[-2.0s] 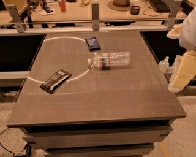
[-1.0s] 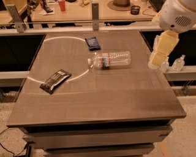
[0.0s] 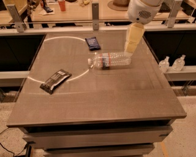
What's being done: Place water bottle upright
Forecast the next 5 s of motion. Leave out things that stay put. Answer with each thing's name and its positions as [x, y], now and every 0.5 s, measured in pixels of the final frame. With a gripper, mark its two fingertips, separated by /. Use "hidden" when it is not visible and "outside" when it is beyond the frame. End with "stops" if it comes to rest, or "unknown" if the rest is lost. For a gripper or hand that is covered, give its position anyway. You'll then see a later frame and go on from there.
clear plastic water bottle: [111, 60] [111, 60] [111, 60] [111, 60] [111, 60] [110, 60] [109, 61] [109, 60] [110, 55] [114, 39] [118, 29]
robot gripper with yellow fingers: [127, 55]/[128, 39] [118, 57]/[117, 42] [110, 60]/[108, 46] [109, 66]/[108, 52] [110, 72]/[110, 57] [111, 74]/[110, 60] [111, 71]/[111, 61] [112, 67]/[111, 60] [112, 62]/[111, 55] [114, 48]/[117, 39] [115, 40]/[118, 31]

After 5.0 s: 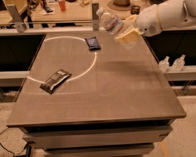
clear plastic water bottle: [118, 29] [128, 23] [133, 23] [133, 24] [132, 29] [130, 37] [129, 47] [128, 54] [130, 59] [131, 63] [132, 66]
robot gripper with yellow fingers: [115, 40]/[118, 31] [123, 35]/[126, 27] [126, 33]/[130, 26] [126, 33]/[130, 27] [125, 38]/[129, 32] [123, 47]/[127, 40] [123, 57]/[126, 49] [122, 65]/[126, 57] [124, 70]/[128, 62] [124, 73]/[129, 64] [125, 76]/[130, 67]

